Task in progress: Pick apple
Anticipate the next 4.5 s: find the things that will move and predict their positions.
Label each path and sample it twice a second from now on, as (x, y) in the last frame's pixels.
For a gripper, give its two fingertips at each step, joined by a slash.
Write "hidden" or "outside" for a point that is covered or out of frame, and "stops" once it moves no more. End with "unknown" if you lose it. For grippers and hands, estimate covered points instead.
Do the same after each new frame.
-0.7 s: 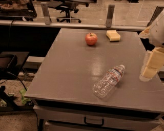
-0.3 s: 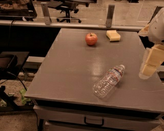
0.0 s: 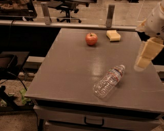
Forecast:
robot gripper: (138, 69)/(136, 29) (124, 54)/(127, 23) (113, 48)/(119, 22) (104, 45)/(111, 24) (98, 44)/(104, 27) (93, 44)/(99, 30) (89, 45)/(95, 33) (86, 45)/(92, 35) (87, 45)/(91, 35) (88, 42)/(92, 33)

